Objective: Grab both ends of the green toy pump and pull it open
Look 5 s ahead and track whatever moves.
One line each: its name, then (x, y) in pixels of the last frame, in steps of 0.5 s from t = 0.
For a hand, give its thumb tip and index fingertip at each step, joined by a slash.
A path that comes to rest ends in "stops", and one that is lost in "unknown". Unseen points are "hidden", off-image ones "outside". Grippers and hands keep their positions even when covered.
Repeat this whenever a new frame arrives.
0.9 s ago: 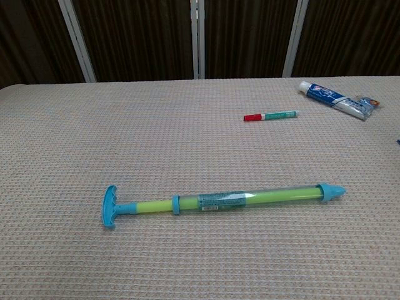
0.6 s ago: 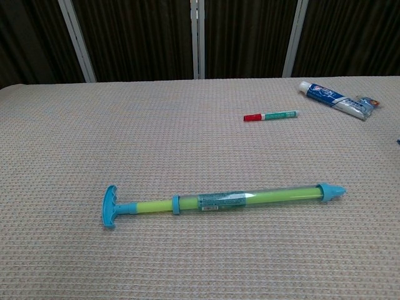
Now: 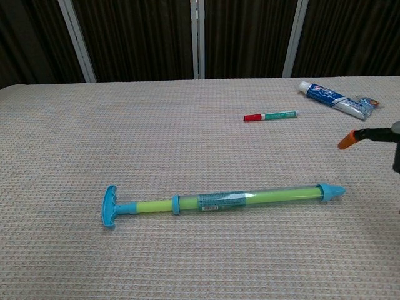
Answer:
green and blue toy pump: (223, 200) (223, 200) (223, 200) (223, 200) (223, 203) (221, 185) (223, 189) (219, 191) (216, 192) (217, 191) (214, 187)
left robot hand: outside outside outside outside outside (79, 192)/(102, 156) (112, 194)/(132, 164) (119, 198)/(135, 174) (123, 199)/(135, 182) (124, 198)/(133, 184) (120, 194)/(126, 181)
right robot hand: (399, 212)/(339, 147) (326, 217)/(291, 181) (321, 206)/(296, 182) (316, 203)/(299, 188) (316, 204)/(302, 190) (312, 199)/(301, 184) (314, 201)/(302, 186) (311, 201)/(299, 186) (310, 201)/(297, 186) (310, 201)/(298, 186) (310, 197)/(299, 182)

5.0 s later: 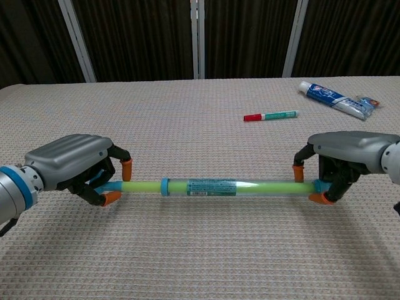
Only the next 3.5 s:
green and blue toy pump: (214, 187) (209, 176) (206, 167) (205, 158) (208, 155) (210, 153) (203, 166) (197, 176)
left robot hand: (120, 194)/(126, 181) (96, 184)/(102, 170) (77, 176)/(81, 164) (62, 172)/(65, 161) (53, 172)/(56, 161) (48, 171)/(51, 160) (44, 181)/(58, 137) outside
right robot hand: (310, 197)/(299, 182) (319, 186)/(309, 174) (330, 173)/(319, 161) (347, 159)/(337, 147) (359, 153)/(348, 141) (367, 148)/(357, 137) (376, 159)/(347, 118) (392, 138)/(360, 81)

